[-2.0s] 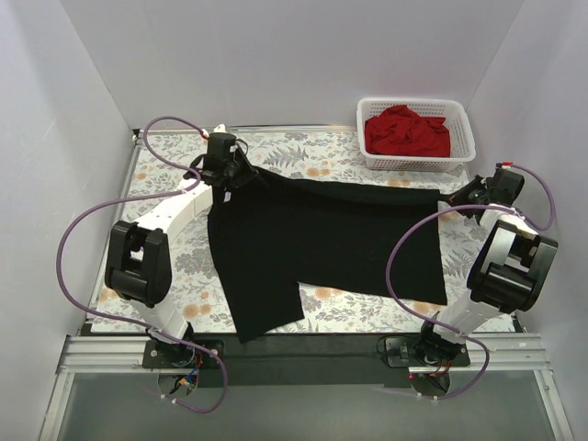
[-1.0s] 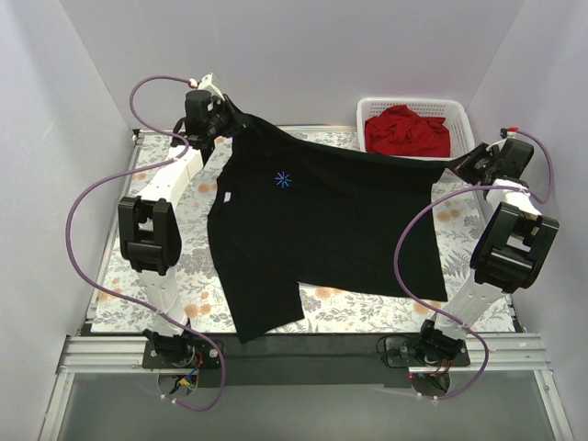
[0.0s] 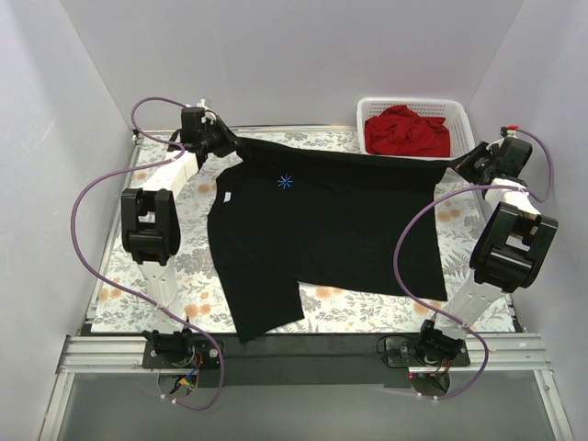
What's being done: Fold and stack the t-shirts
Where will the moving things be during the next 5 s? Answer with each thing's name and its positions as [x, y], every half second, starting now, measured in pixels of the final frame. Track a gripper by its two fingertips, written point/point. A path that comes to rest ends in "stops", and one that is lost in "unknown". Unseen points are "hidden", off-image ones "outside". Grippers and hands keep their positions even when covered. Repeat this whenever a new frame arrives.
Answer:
black t-shirt: [317, 231] [317, 233] [317, 242] [316, 247] [315, 247] [316, 242] [317, 236] [317, 239] [316, 243] stops
robot's left gripper: [242, 144]/[245, 142] [241, 152]/[243, 150] [237, 168]/[239, 166] [235, 203]/[237, 200] [236, 231]/[238, 228] [238, 173]/[240, 170] [243, 154]/[245, 151] [242, 178]/[244, 175] [243, 208]/[245, 205] [236, 225]/[247, 211] [227, 165]/[240, 155]
robot's right gripper: [451, 162]/[452, 163] [455, 158]/[456, 159] [455, 173]/[456, 174] [446, 203]/[447, 204] [439, 221]/[440, 222] [452, 180]/[452, 181] [445, 165]/[446, 166] [446, 174]/[446, 175] [443, 197]/[444, 198] [438, 205]/[446, 212] [425, 190]/[433, 196]

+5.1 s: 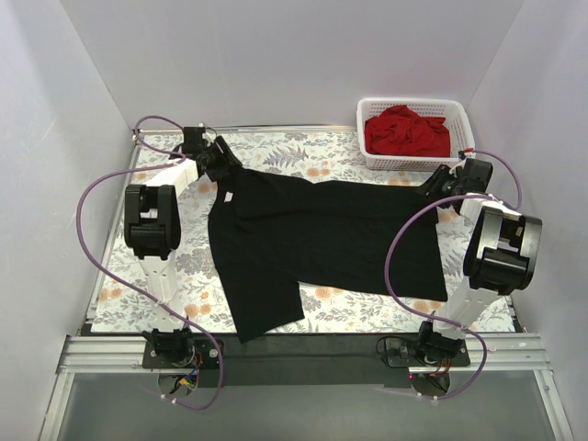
robot's left gripper: [230, 173]/[242, 164] [233, 175]/[243, 168] [235, 175]/[237, 173] [220, 176]/[223, 173] [207, 175]/[223, 156] [240, 242]/[261, 228] [244, 231]/[258, 221] [258, 213]/[260, 211] [267, 199]/[269, 197] [259, 195]/[261, 193] [264, 195]/[266, 192]
robot's right gripper: [417, 190]/[425, 195] [412, 196]/[420, 202] [414, 197]/[422, 202] [420, 196]/[427, 202] [402, 182]/[413, 187] [342, 217]/[354, 217] [327, 220]/[338, 219] [317, 221]/[327, 219] [306, 214]/[315, 212] [297, 212]/[306, 210] [291, 210]/[298, 207]

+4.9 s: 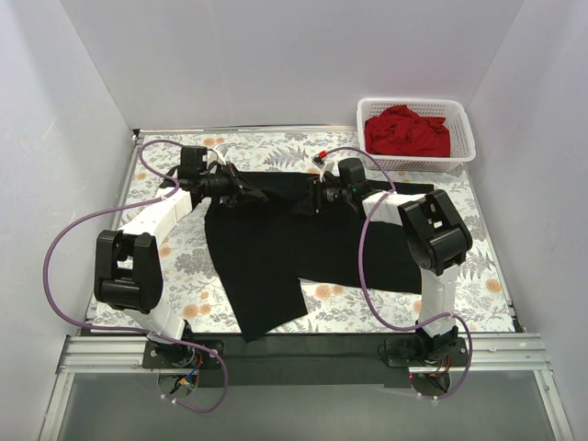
robot's left gripper: [264, 197]/[266, 194] [258, 204]/[260, 201] [242, 213]/[245, 210] [241, 221]/[244, 218] [241, 222]/[244, 219] [240, 223]/[244, 220] [240, 226]/[243, 222] [238, 233]/[241, 229] [228, 235]/[242, 224] [222, 190]/[233, 181] [218, 181]/[222, 177]
robot's right gripper: [292, 209]/[299, 207] [286, 214]/[293, 210] [274, 217]/[282, 210] [269, 223]/[276, 215] [273, 219]/[274, 218] [276, 214]/[277, 213] [283, 223]/[284, 221] [289, 225]/[290, 223] [303, 226]/[309, 219] [395, 195]/[404, 197] [419, 200]/[427, 205]

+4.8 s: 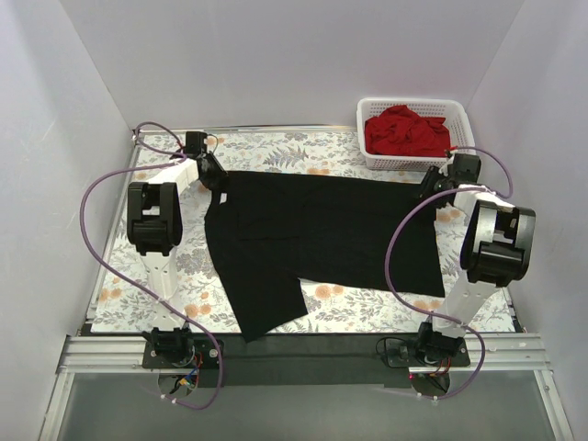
robot's left gripper: [221, 186]/[227, 181] [212, 179]/[220, 172] [220, 195]/[240, 183] [233, 228]/[249, 219] [235, 232]/[250, 223] [241, 232]/[251, 226] [243, 231]/[248, 228] [248, 235]/[251, 233] [242, 247]/[252, 240] [233, 194]/[246, 185] [225, 197]/[236, 188]
robot's right gripper: [412, 196]/[421, 200] [419, 198]/[427, 203] [356, 193]/[364, 195] [299, 225]/[306, 227] [292, 225]/[298, 227] [291, 228]/[295, 230] [292, 227]/[293, 227] [296, 220]/[297, 221] [301, 226]/[303, 227] [377, 190]/[382, 193] [404, 196]/[409, 199]

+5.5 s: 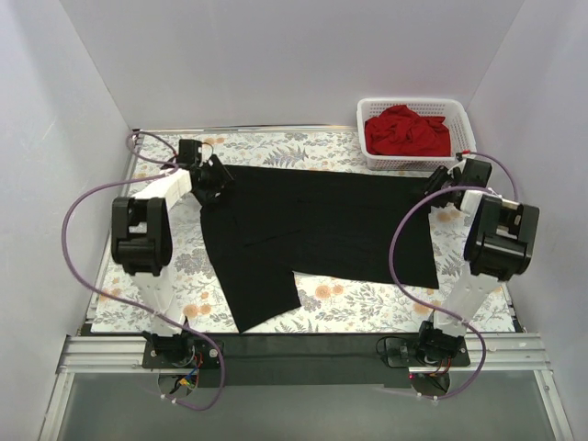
black t-shirt: [311, 236] [311, 236] [311, 236] [311, 236] [311, 236] [311, 236] [311, 237] [310, 227] [310, 219] [310, 216] [310, 214]
robot's left gripper: [219, 200]/[236, 186] [207, 247]/[224, 235] [207, 258]/[221, 249] [207, 259]/[220, 251] [211, 257]/[222, 251] [216, 254]/[219, 252] [213, 257]/[215, 256] [214, 233]/[217, 231] [214, 225]/[216, 223] [219, 217]/[221, 215] [219, 208]/[221, 206]
robot's right gripper: [412, 190]/[417, 195] [412, 214]/[426, 221] [408, 263]/[422, 271] [417, 276]/[432, 284] [423, 275]/[435, 283] [427, 276]/[429, 277] [430, 271]/[431, 272] [436, 244]/[438, 245] [436, 229]/[438, 229] [433, 221]/[434, 222] [432, 212]/[433, 212]

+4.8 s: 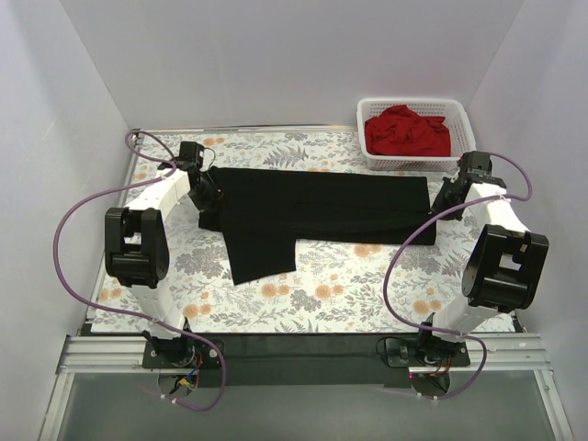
robot's left gripper: [218, 210]/[221, 209] [220, 214]/[223, 212] [220, 210]/[224, 208] [220, 205]/[223, 203] [211, 207]/[229, 195] [212, 229]/[237, 216] [218, 274]/[241, 264] [224, 275]/[239, 270] [232, 272]/[242, 269] [242, 265]/[245, 264] [255, 195]/[258, 194]
robot's right gripper: [432, 216]/[433, 217] [429, 215]/[430, 216] [417, 209]/[429, 215] [378, 211]/[392, 213] [351, 227]/[363, 226] [303, 253]/[313, 248] [288, 265]/[296, 260] [287, 261]/[292, 258] [288, 260]/[289, 259] [286, 258]/[287, 258] [285, 216]/[286, 216]

